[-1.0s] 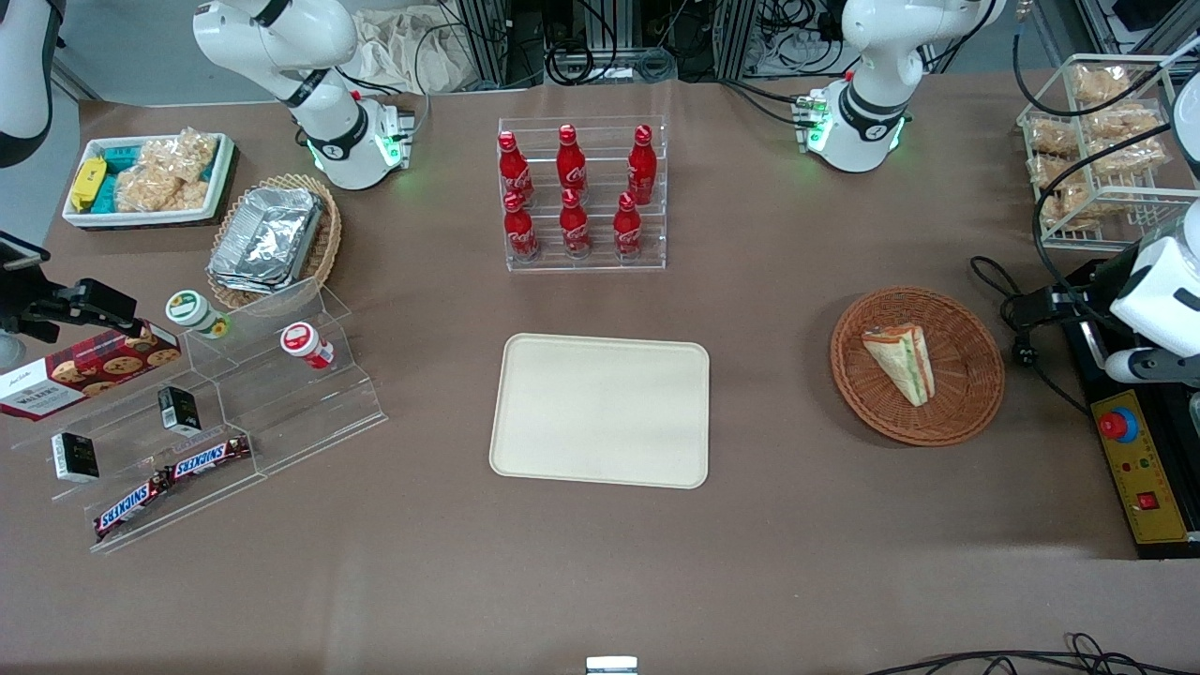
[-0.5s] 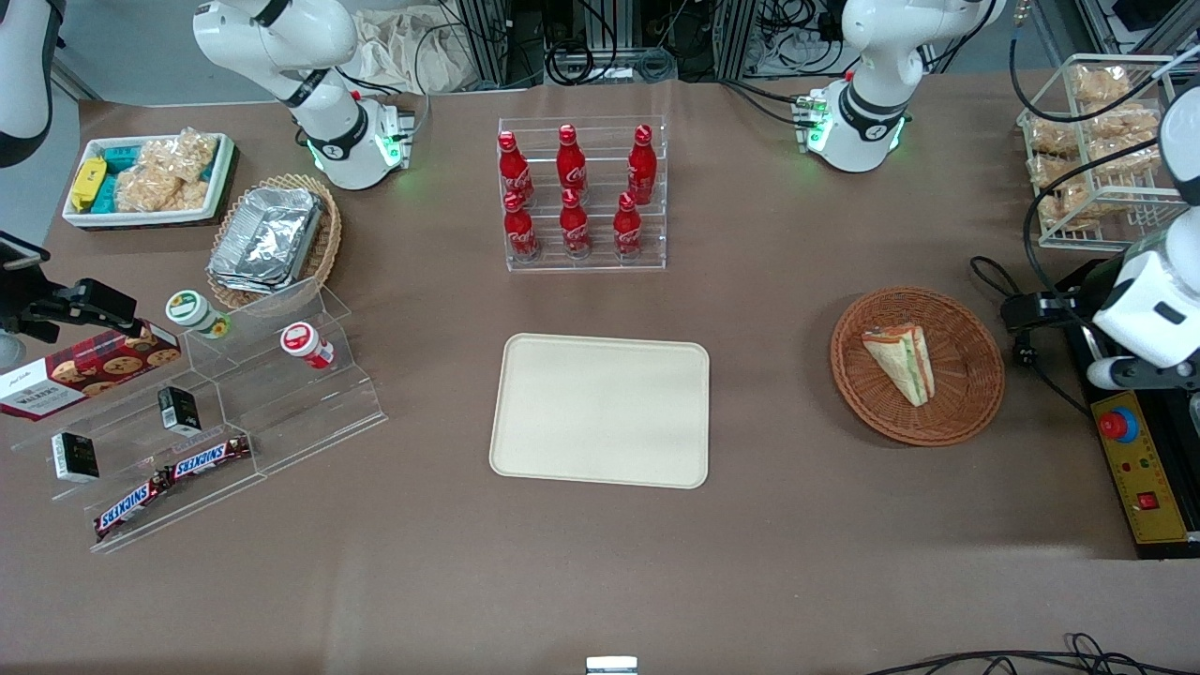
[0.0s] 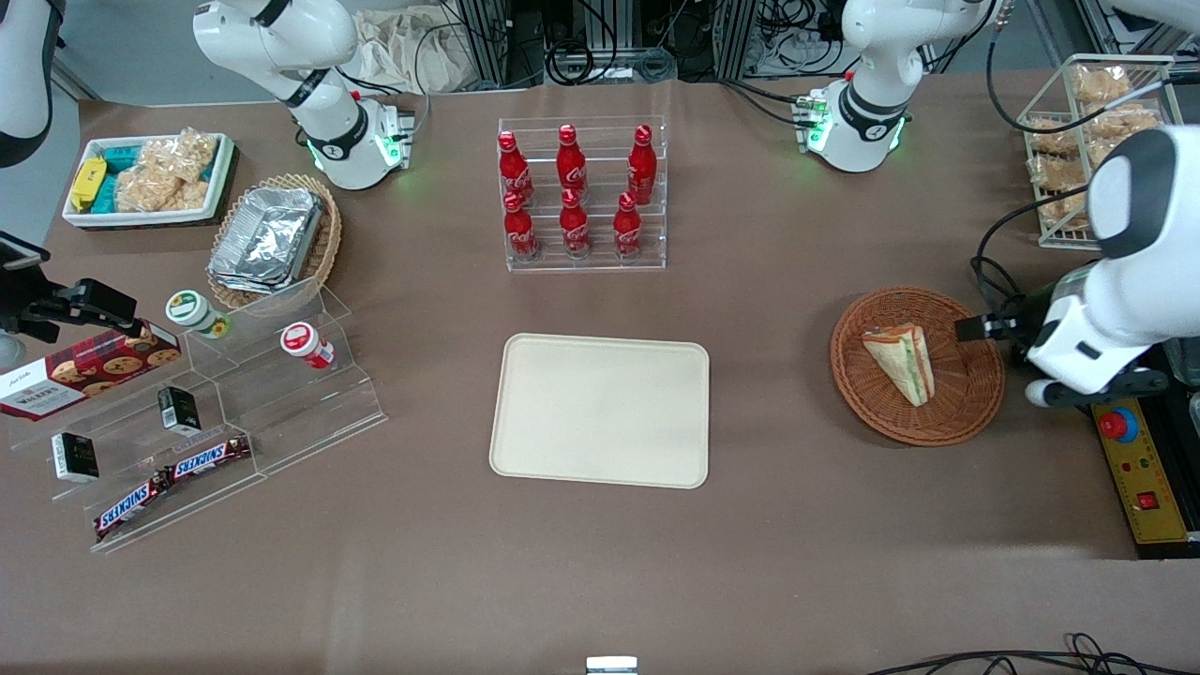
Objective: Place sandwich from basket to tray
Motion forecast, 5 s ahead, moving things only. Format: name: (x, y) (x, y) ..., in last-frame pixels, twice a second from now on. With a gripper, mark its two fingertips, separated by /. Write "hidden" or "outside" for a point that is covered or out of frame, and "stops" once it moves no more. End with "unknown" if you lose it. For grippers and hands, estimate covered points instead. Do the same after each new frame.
wrapped triangular sandwich: (904, 360) (904, 360) (904, 360) (904, 360) (904, 360) (904, 360) (905, 359) (935, 351) (966, 350) (825, 363) hidden
gripper: (962, 342)/(1026, 332) (915, 375)/(964, 355) (888, 382)/(930, 360) (887, 378)/(925, 359) (893, 380)/(936, 358) (898, 371)/(939, 349) (902, 369)/(921, 358) (935, 354)/(943, 349) (973, 350)/(984, 345) (819, 355)/(829, 354) (701, 380)/(709, 381)

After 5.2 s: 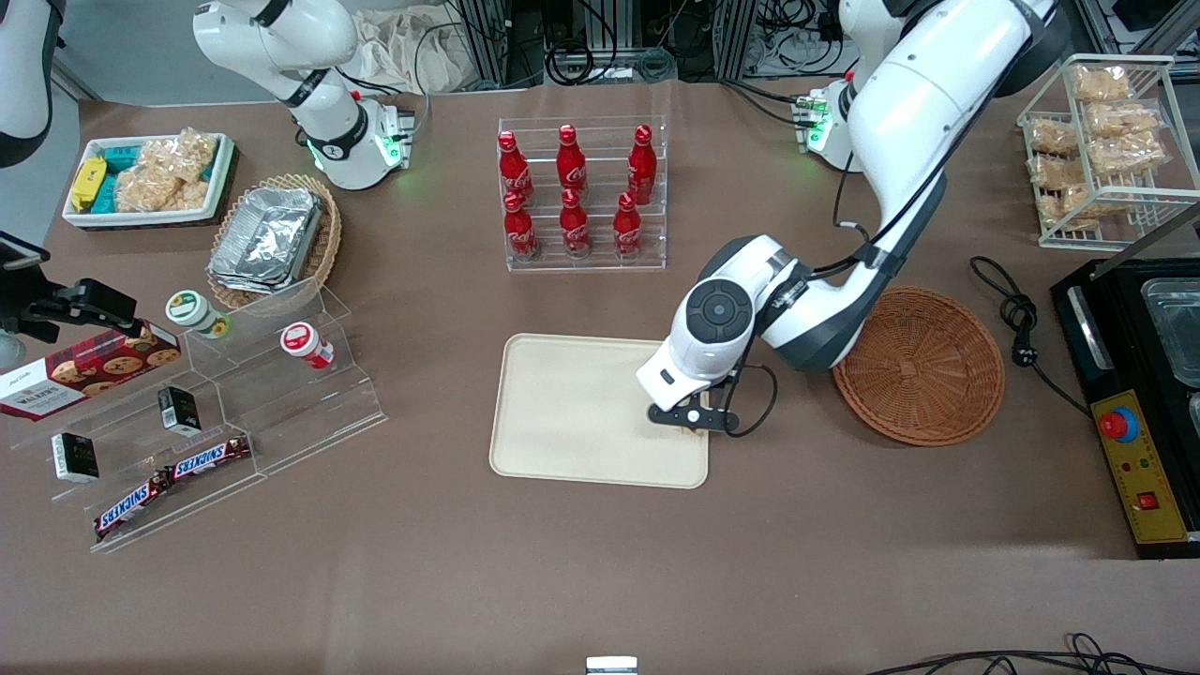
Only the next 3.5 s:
gripper: (686, 387)/(693, 387) (684, 409)/(693, 410) (670, 410)/(715, 412) (709, 403)/(769, 401) (839, 357)/(907, 365) (941, 357)/(1017, 357) (983, 352)/(1061, 351) (1030, 340)/(1106, 337)

